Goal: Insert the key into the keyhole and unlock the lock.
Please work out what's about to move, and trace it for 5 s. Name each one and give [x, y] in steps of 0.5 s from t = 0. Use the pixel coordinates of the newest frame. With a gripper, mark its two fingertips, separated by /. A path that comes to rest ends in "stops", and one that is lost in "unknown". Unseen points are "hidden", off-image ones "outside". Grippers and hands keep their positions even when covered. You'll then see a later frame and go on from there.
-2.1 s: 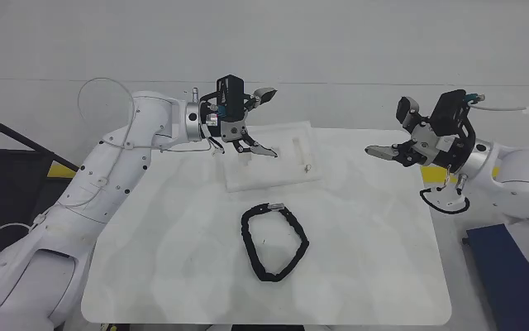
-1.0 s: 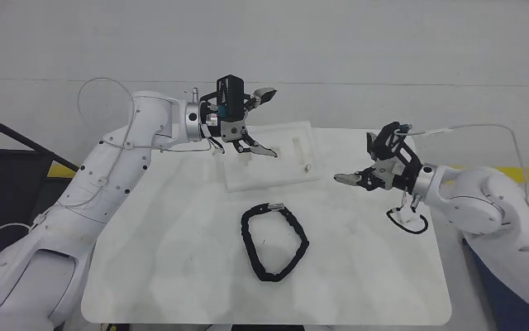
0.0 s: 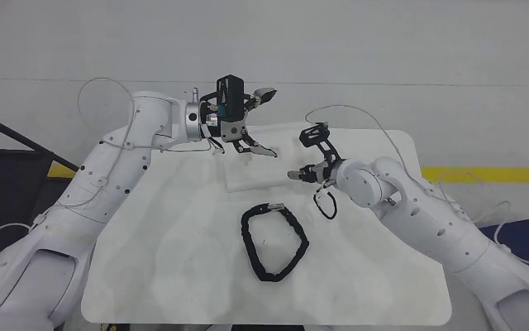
small silver key: hidden hidden hidden hidden hidden hidden hidden hidden [334, 159] [348, 154] [350, 151]
robot's right gripper: [285, 176]/[324, 160] [283, 171]/[322, 160] [282, 169]/[322, 158] [281, 168]/[318, 163] [291, 170]/[307, 168] [299, 172]/[307, 171] [306, 167]/[306, 167] [306, 161]/[307, 161] [337, 161]/[338, 160] [354, 153]/[355, 153] [354, 154]/[354, 154]

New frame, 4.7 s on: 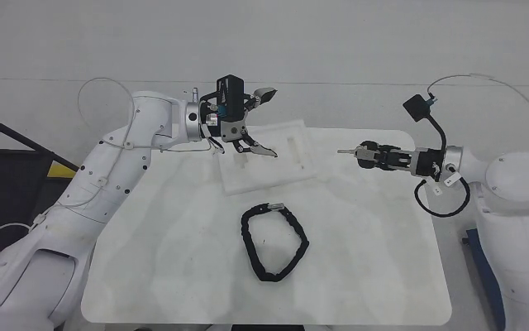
black chain lock: [274, 241] [274, 241] [274, 241] [274, 241] [274, 241] [274, 241] [274, 241] [274, 241] [273, 238] [273, 233] [277, 217]
robot's left gripper: [274, 88]/[276, 156] [275, 90]/[276, 157] [283, 146]/[280, 205] [284, 179]/[284, 233] [274, 185]/[273, 235] [272, 186]/[272, 229] [273, 189]/[272, 228] [273, 195]/[272, 219] [276, 199]/[276, 215] [278, 193]/[278, 194] [286, 180]/[286, 181]

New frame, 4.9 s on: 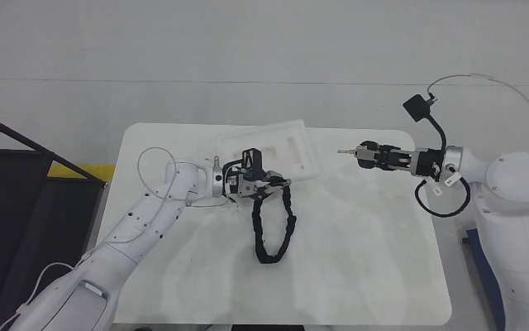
small silver key: [350, 151] [354, 141] [359, 131] [364, 121] [364, 129] [365, 137] [375, 146] [390, 151] [392, 152] [387, 153] [386, 156]
black chain lock: [274, 220] [290, 202] [306, 184] [322, 166] [325, 170] [328, 175] [331, 176] [337, 175] [343, 178] [345, 179] [344, 183]
robot's left gripper: [283, 181]/[283, 183] [295, 170]/[295, 171] [310, 151]/[310, 153] [333, 140]/[333, 142] [335, 140]/[336, 142] [340, 151]/[341, 153] [345, 151]/[345, 153] [355, 155]/[355, 157] [365, 158]/[366, 160] [366, 160]/[366, 162] [364, 163]/[364, 165]
robot's right gripper: [354, 154]/[354, 154] [349, 156]/[350, 156] [368, 136]/[368, 136] [371, 122]/[371, 122] [370, 121]/[370, 122] [364, 130]/[365, 130] [383, 144]/[383, 143] [399, 150]/[400, 150] [395, 152]/[396, 151] [391, 153]/[392, 152] [390, 156]/[391, 156]

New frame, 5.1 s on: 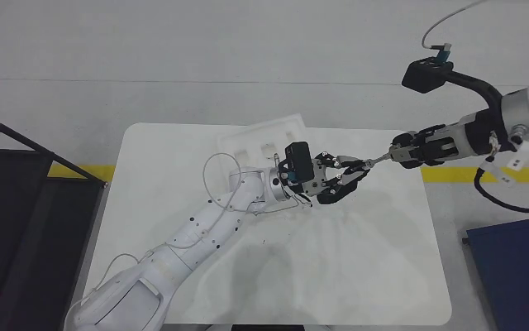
small silver key: [386, 156] [384, 159] [384, 158] [384, 160] [384, 163] [384, 166] [384, 167] [384, 171] [382, 177] stops
robot's left gripper: [364, 163]/[364, 165] [364, 163]/[364, 165] [365, 164]/[365, 166] [365, 164]/[365, 166] [365, 167]/[366, 169] [364, 168]/[365, 170] [365, 168]/[365, 170] [364, 169]/[365, 171] [362, 172]/[362, 174] stops
robot's right gripper: [390, 157]/[390, 157] [387, 159]/[388, 159] [387, 159]/[387, 159] [387, 164]/[387, 163] [388, 167]/[389, 166] [387, 168]/[388, 168] [387, 171]/[387, 171] [386, 176]/[387, 175] [384, 182]/[385, 182] stops

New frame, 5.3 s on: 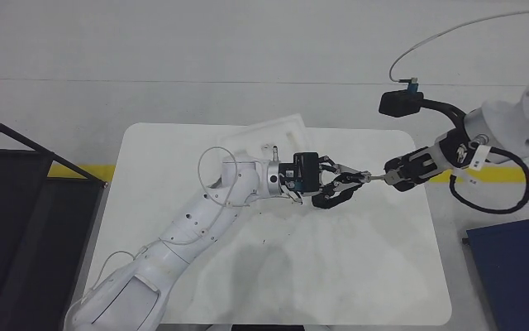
small silver key: [381, 178] [379, 177] [376, 177] [370, 162] [364, 147] [360, 137] [360, 134] [355, 132] [358, 138] [360, 144] [363, 150]
black chain lock: [338, 190] [339, 191] [338, 191] [335, 184] [332, 177] [330, 174] [330, 176] [329, 177] [331, 181] [332, 184] [334, 188]
robot's left gripper: [361, 175]/[361, 177] [362, 175]/[362, 177] [361, 175]/[361, 177] [358, 172]/[358, 174] [350, 158]/[350, 160] [342, 144]/[343, 145] [345, 149]/[346, 151] [342, 149]/[343, 151] [347, 153]/[347, 154] [351, 161]/[351, 162] [351, 164]/[352, 166]
robot's right gripper: [384, 182]/[384, 181] [381, 181]/[381, 181] [377, 181]/[378, 181] [369, 179]/[378, 175] [358, 164]/[392, 139] [376, 169]/[387, 131] [382, 172]/[390, 133] [372, 167]/[385, 111] [373, 204]/[378, 125] [370, 207]/[372, 130] [365, 215]/[361, 139]

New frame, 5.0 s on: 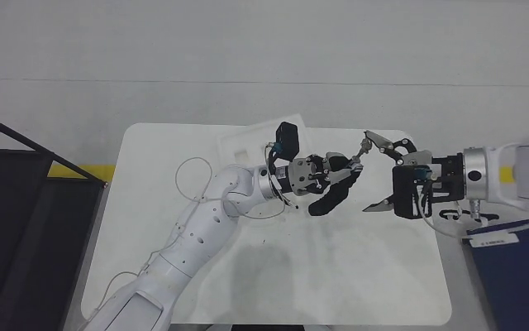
small silver key: [363, 150] [363, 155] [363, 160] [362, 165] [361, 170] [360, 170] [358, 170] [354, 175] [349, 180] [345, 186] [316, 212]
black chain lock: [334, 188] [332, 190] [329, 192] [328, 196] [326, 199] [326, 200] [326, 200] [324, 203] [322, 207] [319, 210] [312, 217]
robot's left gripper: [351, 164]/[352, 166] [349, 163]/[349, 165] [347, 170]/[347, 172] [348, 177]/[349, 179] [345, 179]/[345, 181] [344, 181]/[345, 183] [344, 182]/[344, 183] [342, 182]/[342, 184] [340, 182]/[340, 184] [331, 189]/[332, 190] [304, 215]/[304, 216]
robot's right gripper: [365, 215]/[361, 139] [364, 215]/[357, 142] [373, 198]/[375, 124] [352, 185]/[351, 141] [351, 185]/[347, 147] [362, 185]/[356, 150] [357, 181]/[352, 158] [352, 171]/[351, 167] [351, 170]/[351, 168] [363, 180]/[365, 137] [370, 161]/[389, 120]

